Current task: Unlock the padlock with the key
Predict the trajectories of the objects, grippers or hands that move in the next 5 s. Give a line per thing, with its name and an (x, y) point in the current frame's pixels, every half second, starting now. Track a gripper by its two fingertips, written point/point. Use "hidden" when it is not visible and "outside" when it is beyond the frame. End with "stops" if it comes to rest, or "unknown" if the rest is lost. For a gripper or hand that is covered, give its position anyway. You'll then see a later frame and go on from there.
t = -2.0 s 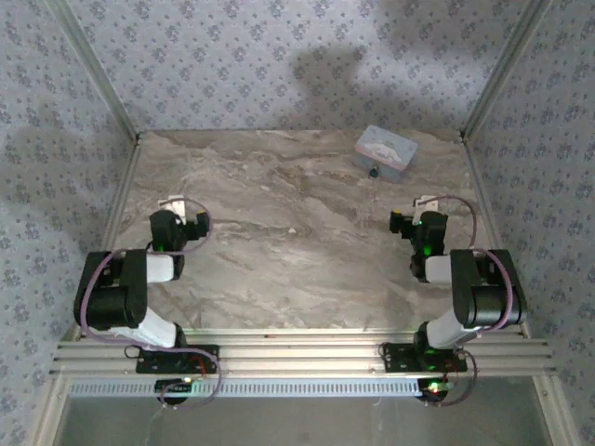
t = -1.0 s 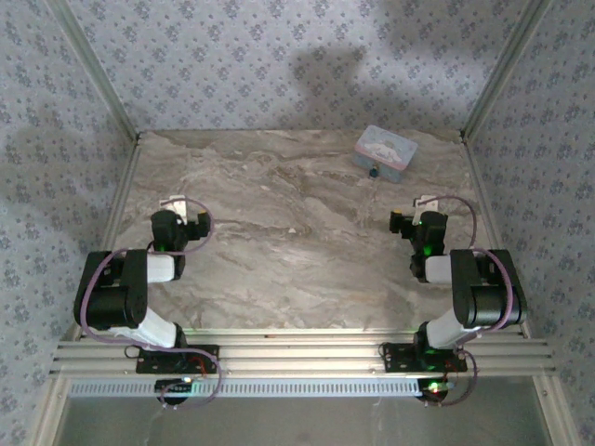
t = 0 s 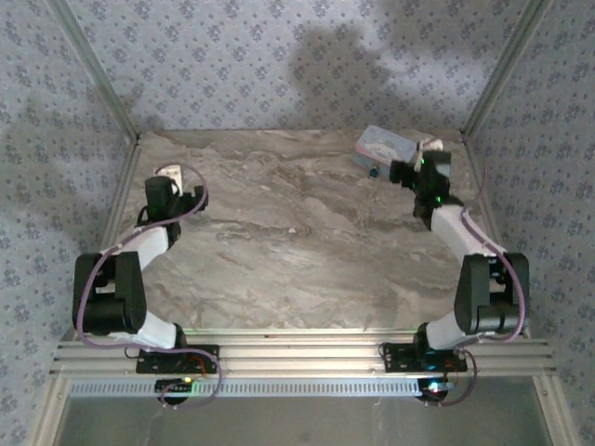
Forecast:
light blue tin box: (384, 153) (384, 153) (384, 156) (361, 194) (340, 212) (338, 211) (339, 198) (332, 188) stops
small teal padlock: (374, 172) (374, 172) (374, 176) (353, 215) (331, 233) (329, 233) (336, 220) (331, 210) (325, 213) stops
robot's left gripper: (169, 192)/(200, 189) (221, 175)/(243, 169) (243, 184)/(262, 178) (244, 194)/(262, 187) (262, 208)/(279, 203) (299, 210)/(310, 207) (309, 203)/(319, 200) (304, 197)/(314, 194) (290, 196)/(303, 192) (250, 174)/(265, 170) (254, 166)/(266, 164)
robot's right gripper: (398, 164)/(428, 168) (353, 132)/(378, 133) (358, 156)/(378, 157) (339, 196)/(359, 192) (336, 202)/(362, 202) (353, 231)/(373, 241) (350, 203)/(366, 212) (346, 190)/(360, 198) (346, 181)/(366, 191) (354, 222)/(376, 232) (342, 235)/(365, 244)

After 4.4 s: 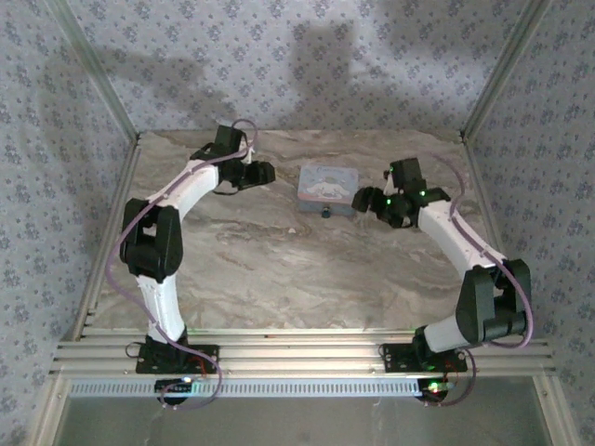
robot's left gripper: (258, 182)/(273, 178) (252, 167)/(264, 165) (263, 165)/(273, 165) (264, 176)/(274, 176) (264, 176)/(270, 176) (262, 195)/(262, 195) (263, 221)/(263, 221) (276, 197)/(276, 197) (280, 190)/(280, 190) (283, 186)/(283, 186) (283, 184)/(283, 184)
robot's right gripper: (356, 204)/(378, 214) (343, 235)/(366, 244) (342, 236)/(365, 244) (340, 237)/(364, 244) (339, 238)/(363, 245) (332, 239)/(357, 247) (323, 237)/(346, 243) (322, 217)/(332, 220) (294, 205)/(301, 206) (285, 196)/(291, 196) (284, 192)/(288, 191)

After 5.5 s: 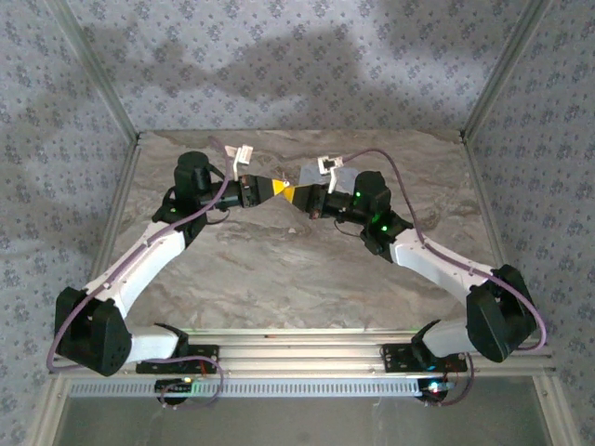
small silver keys on a ring: (287, 185) (298, 190) (291, 219) (287, 235) (289, 232) (287, 225) (268, 198) (267, 179) (281, 178) (286, 184) (286, 189)
robot's left gripper: (283, 186)/(283, 186) (272, 191)/(277, 191) (272, 200)/(276, 207) (281, 214)/(282, 222) (287, 223)/(289, 229) (290, 229)/(290, 229) (242, 188)/(242, 188) (263, 174)/(263, 174) (278, 175)/(278, 175) (282, 180)/(282, 180) (283, 185)/(283, 185)
robot's right gripper: (286, 191)/(286, 191) (300, 191)/(300, 191) (293, 235)/(293, 235) (292, 238)/(292, 238) (292, 236)/(292, 236) (295, 236)/(296, 234) (325, 196)/(340, 193) (293, 187)/(303, 193) (287, 174)/(292, 177) (288, 175)/(293, 178) (292, 177)/(297, 178)

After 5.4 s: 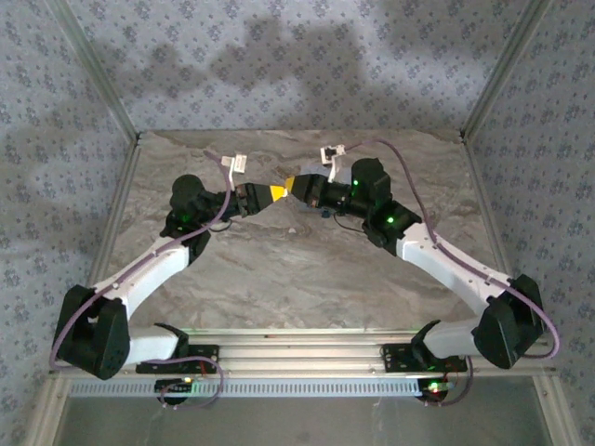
small silver keys on a ring: (285, 191) (284, 189) (296, 197) (305, 200) (309, 197) (310, 196) (310, 195) (310, 196) (310, 199) (296, 197) (282, 195)
robot's left gripper: (284, 191)/(284, 191) (281, 192)/(283, 193) (274, 195)/(278, 200) (292, 196)/(293, 200) (305, 195)/(305, 198) (306, 195)/(306, 198) (308, 196)/(307, 199) (308, 195)/(307, 199) (307, 197)/(307, 197) (302, 200)/(302, 200) (280, 200)/(280, 200)
robot's right gripper: (286, 183)/(287, 183) (284, 184)/(284, 184) (301, 201)/(301, 201) (310, 192)/(310, 192) (311, 186)/(311, 186) (310, 184)/(310, 184) (310, 182)/(310, 182) (307, 184)/(307, 184) (306, 184)/(306, 184) (305, 189)/(314, 182) (339, 192)/(353, 195)

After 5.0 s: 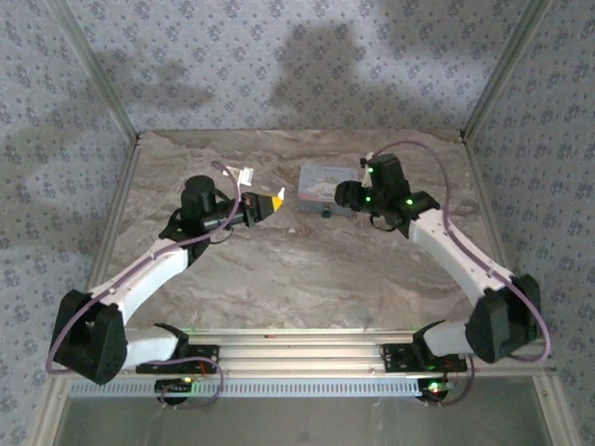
light blue tin box: (328, 190) (326, 190) (324, 190) (318, 198) (311, 213) (311, 216) (311, 216) (311, 215) (309, 210) (306, 210) (303, 212)
small teal padlock: (326, 213) (324, 212) (321, 212) (316, 222) (311, 238) (311, 240) hidden hidden hidden hidden hidden
small silver keys on a ring: (282, 195) (286, 192) (291, 188) (289, 198) (273, 217) (264, 221) (272, 233) (273, 238) (272, 240) (276, 245) (281, 251)
robot's left gripper: (280, 200)/(280, 200) (277, 193)/(277, 193) (288, 184)/(288, 184) (288, 200)/(288, 200) (273, 220)/(273, 220) (256, 217)/(256, 217) (268, 238)/(268, 238) (267, 243)/(267, 243) (267, 244)/(267, 244) (268, 249)/(268, 249) (275, 257)/(275, 257)
robot's right gripper: (339, 193)/(353, 196) (354, 181)/(373, 189) (343, 181)/(359, 186) (335, 191)/(349, 194) (327, 208)/(345, 210) (321, 228)/(340, 229) (299, 244)/(316, 245) (306, 239)/(321, 240) (305, 235)/(312, 235) (303, 233)/(308, 233) (300, 238)/(304, 238)

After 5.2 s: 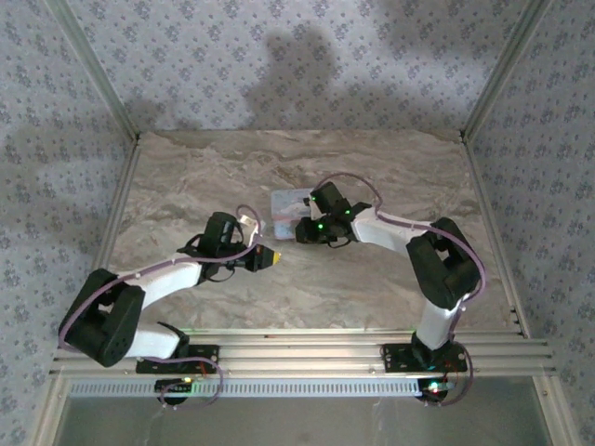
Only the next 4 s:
small silver keys on a ring: (283, 254) (284, 244) (291, 245) stops
robot's left gripper: (277, 257)/(277, 257) (281, 249)/(282, 249) (288, 249)/(288, 249) stops

